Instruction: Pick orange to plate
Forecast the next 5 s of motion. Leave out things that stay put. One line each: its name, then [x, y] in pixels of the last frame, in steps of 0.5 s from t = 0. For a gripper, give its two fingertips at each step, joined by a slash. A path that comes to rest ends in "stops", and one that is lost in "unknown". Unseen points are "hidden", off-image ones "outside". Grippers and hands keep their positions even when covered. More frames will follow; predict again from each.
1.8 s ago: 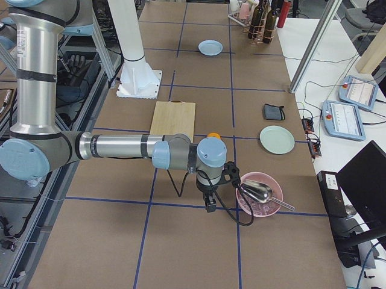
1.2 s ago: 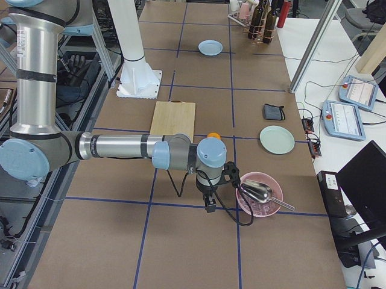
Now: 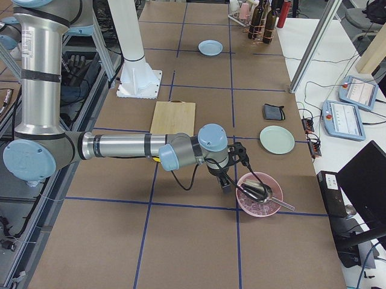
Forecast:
light blue plate: [210, 48] [210, 48] [210, 48] [210, 48] [210, 48] [211, 50] [213, 54] [213, 62] [213, 77] [213, 86] [213, 86]
left gripper: outside outside [215, 38]/[215, 36] [214, 39]/[214, 38] [212, 42]/[212, 41] [213, 45]/[213, 44] [215, 47]/[215, 46] [216, 54]/[216, 53] [215, 69]/[215, 68] [214, 78]/[214, 77] [213, 79]/[213, 78]
right gripper: [227, 192]/[227, 185] [225, 193]/[225, 186] [224, 194]/[223, 187] [222, 195]/[222, 188] [222, 195]/[221, 189] [222, 196]/[221, 189] [221, 196]/[220, 189] [221, 196]/[220, 190] [221, 197]/[220, 190] [221, 197]/[220, 190] [223, 193]/[222, 186]

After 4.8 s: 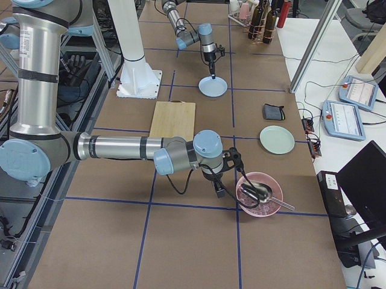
orange: hidden hidden hidden [213, 140] [213, 140] [213, 140] [213, 140] [213, 140] [214, 136] [215, 131] [215, 113]
right gripper: [221, 197]/[221, 190] [225, 185]/[225, 179] [230, 173]/[229, 167] [234, 161]/[233, 155] [229, 150]/[228, 144] [224, 139]/[223, 134] [221, 141]/[220, 135] [219, 143]/[218, 137] [219, 140]/[217, 133] [219, 135]/[218, 129] [218, 117]/[217, 111]

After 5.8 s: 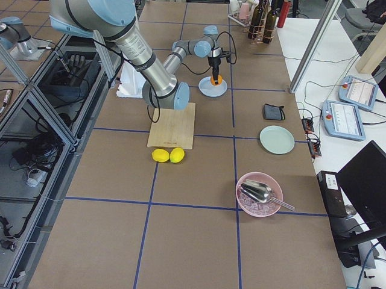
right gripper: [216, 84]/[216, 78] [215, 86]/[215, 80] [214, 87]/[214, 82] [224, 85]/[224, 80] [239, 107]/[241, 103] [254, 141]/[259, 138] [229, 194]/[234, 190] [211, 209]/[213, 203] [202, 215]/[203, 208] stops

